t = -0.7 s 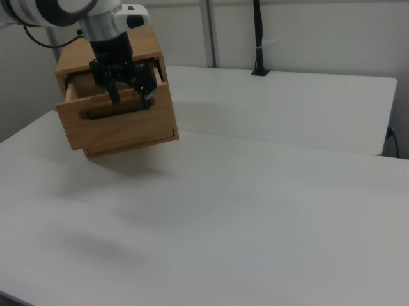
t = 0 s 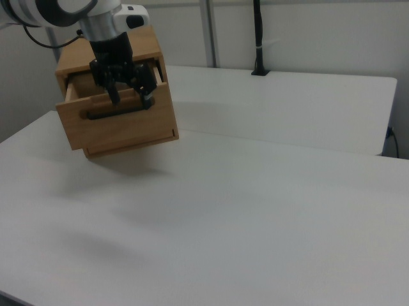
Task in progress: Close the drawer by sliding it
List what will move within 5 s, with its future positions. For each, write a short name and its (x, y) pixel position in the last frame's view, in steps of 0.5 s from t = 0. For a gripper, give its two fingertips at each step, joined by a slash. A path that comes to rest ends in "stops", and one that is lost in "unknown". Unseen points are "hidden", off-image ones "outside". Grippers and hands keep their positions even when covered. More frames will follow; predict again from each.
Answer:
wooden drawer with black handle: (116, 107) (116, 107) (116, 107) (116, 107) (116, 106) (115, 103) (115, 100) (115, 96) (115, 92) stops
gripper: (147, 108)/(118, 103) (149, 109)/(118, 106) (153, 122)/(118, 124) (140, 131)/(116, 134) (120, 128)/(120, 128) (116, 123)/(116, 123) (112, 111)/(112, 111) (118, 97)/(118, 97) (117, 86)/(117, 86) (116, 87)/(116, 86) (114, 88)/(114, 88)

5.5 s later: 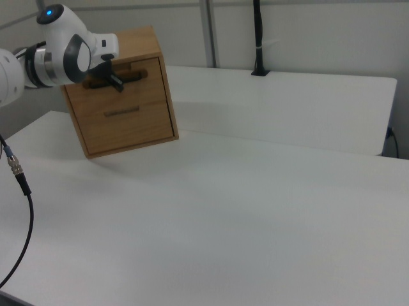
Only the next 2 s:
gripper: (121, 90)/(121, 90) (114, 108)/(114, 108) (99, 110)/(98, 110) (99, 117)/(89, 113) (124, 110)/(101, 104)

